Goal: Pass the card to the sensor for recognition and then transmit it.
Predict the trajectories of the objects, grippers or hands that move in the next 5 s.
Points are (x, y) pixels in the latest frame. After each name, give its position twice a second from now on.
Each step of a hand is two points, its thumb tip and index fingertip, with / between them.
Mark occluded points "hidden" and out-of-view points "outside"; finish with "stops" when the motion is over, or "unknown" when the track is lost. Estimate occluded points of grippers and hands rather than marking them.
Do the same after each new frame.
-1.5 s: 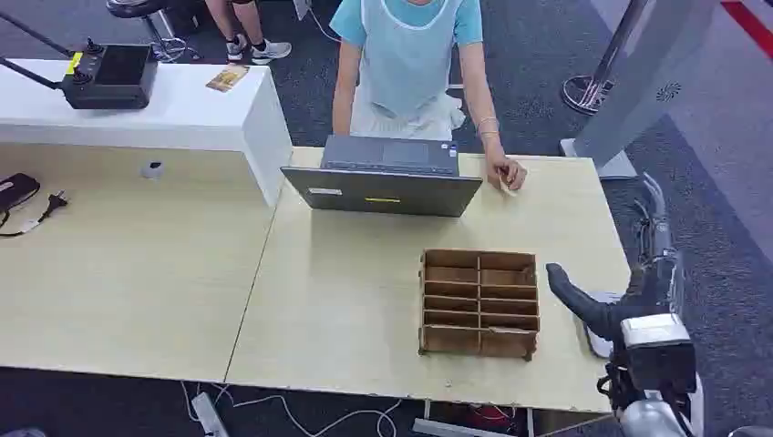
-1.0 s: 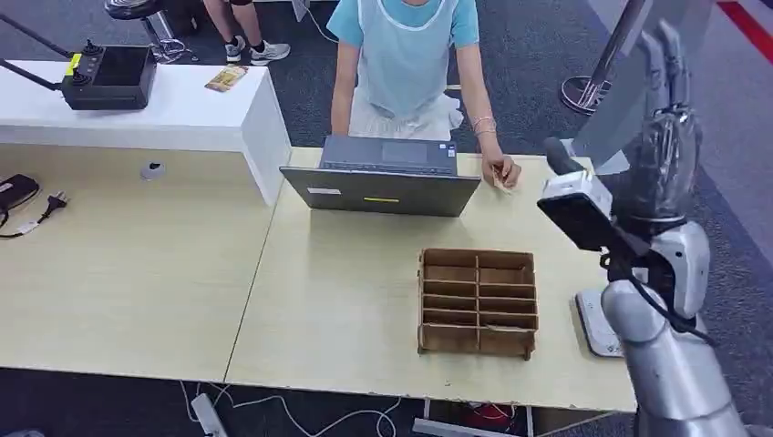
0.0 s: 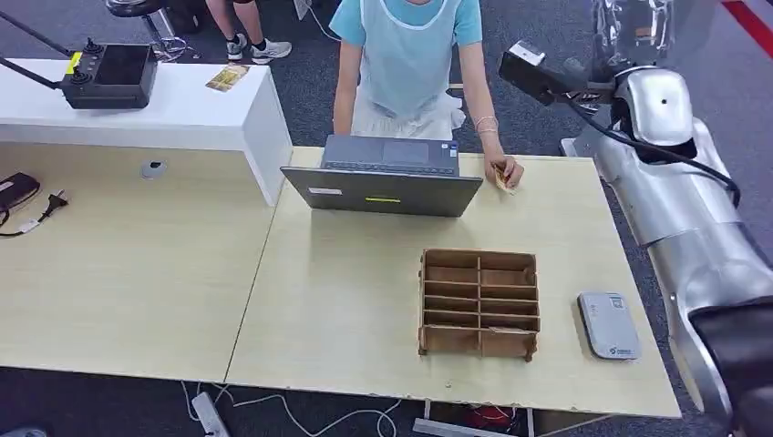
gold card: (502, 181) (541, 149) (580, 116) (608, 83) (610, 84) (603, 87) (595, 91) (598, 93) (653, 116) (674, 171) (670, 227)
human hand on the left: (493, 181)/(508, 185) (528, 149)/(538, 147) (563, 116)/(567, 110) (593, 93)/(597, 83) (597, 96)/(599, 82) (554, 127)/(558, 119) (499, 165)/(507, 165) (486, 173)/(494, 175) stops
right robot hand: (571, 64)/(604, 0) (577, 86)/(602, 18) (583, 109)/(600, 35) (603, 98)/(608, 64) (606, 97)/(613, 68) (605, 95)/(617, 77) (603, 93)/(622, 86) (611, 97)/(633, 86) (668, 122)/(689, 111) (690, 176)/(712, 162) (687, 230)/(707, 216)

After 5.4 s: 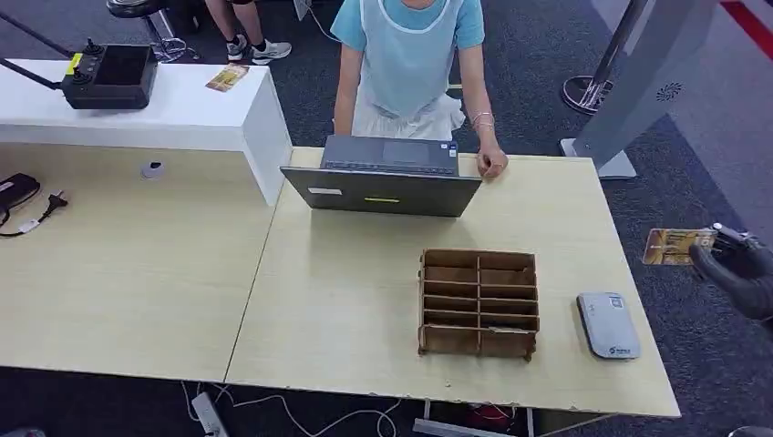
gold card: (679, 247) (682, 293) (667, 324) (656, 322) (644, 324) (638, 325) (634, 326) (633, 329) (635, 329) (634, 325) (633, 320)
right robot hand: (694, 249)/(715, 233) (699, 295)/(716, 278) (682, 325)/(697, 308) (669, 325)/(686, 309) (657, 327)/(673, 313) (650, 331)/(668, 317) (645, 332)/(663, 320) (644, 334)/(662, 322) (646, 334)/(664, 322) (645, 330)/(663, 317) (644, 325)/(662, 312)

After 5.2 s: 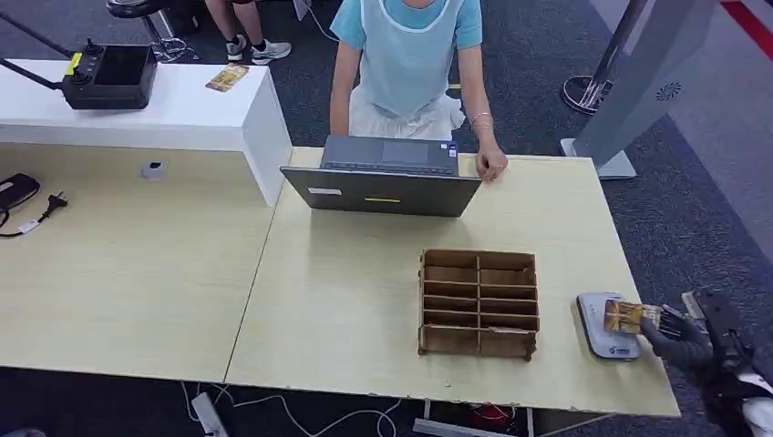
gold card: (633, 319) (636, 261) (640, 204) (634, 188) (582, 89) (568, 65) (542, 85) (532, 94) (534, 95) (536, 96) (518, 125)
human hand on the left: (481, 173)/(488, 177) (481, 173)/(488, 177) (481, 173)/(488, 177) (481, 173)/(488, 177) (482, 173)/(489, 177) (482, 173)/(489, 177) (484, 172)/(489, 177) (492, 155)/(497, 163) (504, 128)/(509, 140) (517, 101)/(522, 116) (513, 128)/(516, 142)
right robot hand: (644, 324)/(662, 310) (649, 266)/(669, 252) (655, 209)/(676, 193) (647, 192)/(670, 176) (597, 94)/(606, 78) (577, 80)/(583, 51) (549, 96)/(553, 68) (537, 106)/(542, 70) (537, 111)/(544, 62) (537, 116)/(546, 54) (547, 123)/(575, 36)

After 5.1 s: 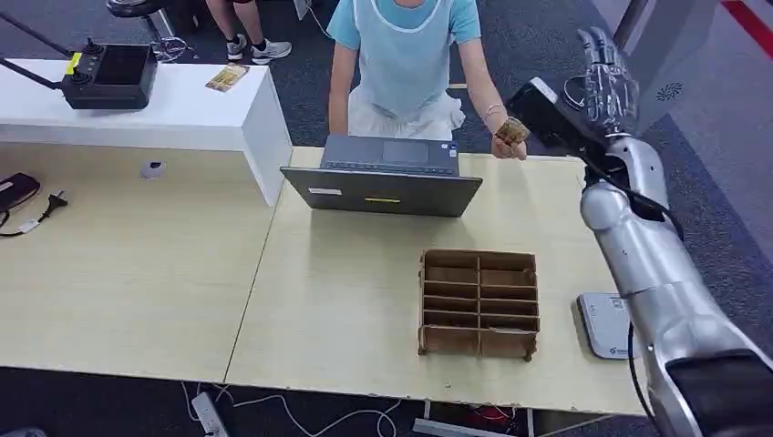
gold card: (513, 132) (496, 179) (494, 175) stops
human hand on the left: (511, 136)/(515, 150) (496, 175)/(492, 186) (489, 171)/(491, 184) stops
right robot hand: (550, 124)/(582, 33) (529, 197)/(572, 116) (533, 290)/(566, 196) (535, 332)/(579, 246) (540, 352)/(583, 278) (523, 365)/(548, 289) (527, 358)/(544, 285) (527, 360)/(539, 289) (523, 360)/(530, 291) (515, 355)/(517, 295) (512, 352)/(515, 301)

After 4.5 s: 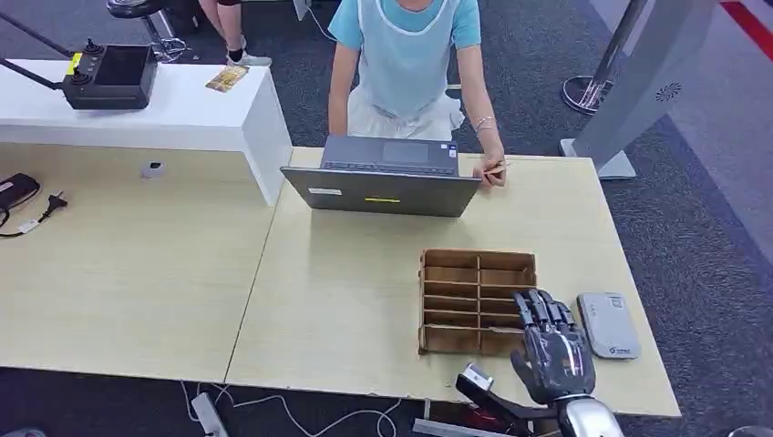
gold and beige card: (510, 332) (510, 332) (510, 332) (511, 334) (510, 334) (507, 327) (515, 320) (517, 307) (518, 287) (515, 235) (515, 164)
right robot hand: (515, 355)/(517, 295) (512, 352)/(515, 301) (511, 347)/(513, 311) (512, 342)/(513, 323) (512, 340)/(513, 324) (512, 333)/(513, 319) (523, 330)/(527, 315) (520, 318)/(522, 303) (518, 299)/(517, 283) (515, 246)/(513, 234) (516, 176)/(515, 163)

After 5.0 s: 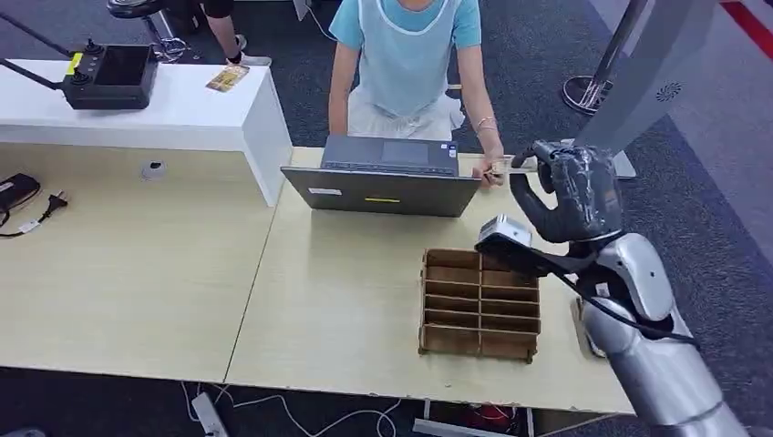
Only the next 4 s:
gold card: (496, 170) (496, 170) (500, 174) (493, 135) (487, 119) (480, 111) (480, 110) (481, 106) (482, 100)
gold and beige card: (515, 164) (514, 120) hidden hidden hidden hidden (504, 83) (506, 80) (510, 76)
human hand on the left: (484, 170)/(490, 182) (484, 170)/(490, 182) (487, 173)/(493, 185) (497, 129)/(496, 142) (498, 101)/(504, 119) (492, 94)/(498, 110) (494, 89)/(502, 104) (499, 87)/(508, 99) (504, 86)/(513, 95)
right robot hand: (516, 176)/(515, 163) (513, 131)/(510, 110) (507, 101)/(506, 74) (506, 99)/(507, 71) (507, 103)/(512, 76) (501, 112)/(513, 63) (499, 103)/(534, 21) (503, 129)/(544, 39) (507, 165)/(551, 72)

